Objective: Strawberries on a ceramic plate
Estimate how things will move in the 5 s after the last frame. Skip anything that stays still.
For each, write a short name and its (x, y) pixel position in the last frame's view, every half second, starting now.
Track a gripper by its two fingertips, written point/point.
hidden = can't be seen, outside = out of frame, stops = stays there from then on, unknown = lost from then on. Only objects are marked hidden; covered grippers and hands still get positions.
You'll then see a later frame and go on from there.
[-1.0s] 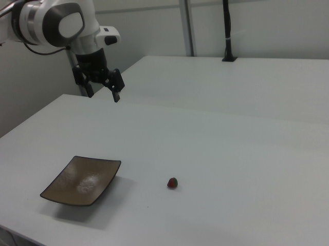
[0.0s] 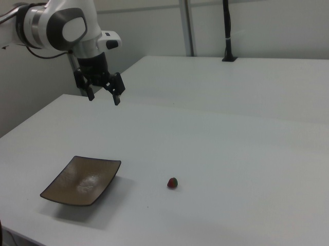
small red strawberry: (173, 183) (173, 183) (173, 183) (173, 183) (173, 183) (174, 183) (175, 183) (164, 176) (133, 158) (106, 151) (82, 152)
gripper: (117, 104)/(94, 100) (132, 114)/(106, 112) (161, 128)/(134, 130) (179, 155)/(152, 155) (185, 173)/(159, 173) (189, 184)/(164, 184) (185, 186)/(170, 186) (178, 185)/(168, 185) (145, 163)/(134, 162) (110, 146)/(99, 146) (88, 156)/(78, 155)

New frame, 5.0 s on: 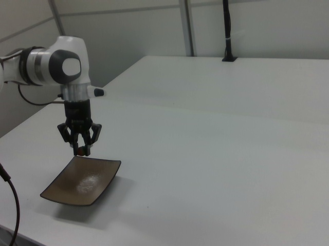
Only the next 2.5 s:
small red strawberry: (82, 151) (87, 168) (87, 181) (85, 185) stops
gripper: (88, 155)/(78, 155) (94, 173)/(85, 172) (94, 181)/(83, 180) (101, 155)/(79, 152) (100, 112)/(79, 108) (114, 100)/(92, 96)

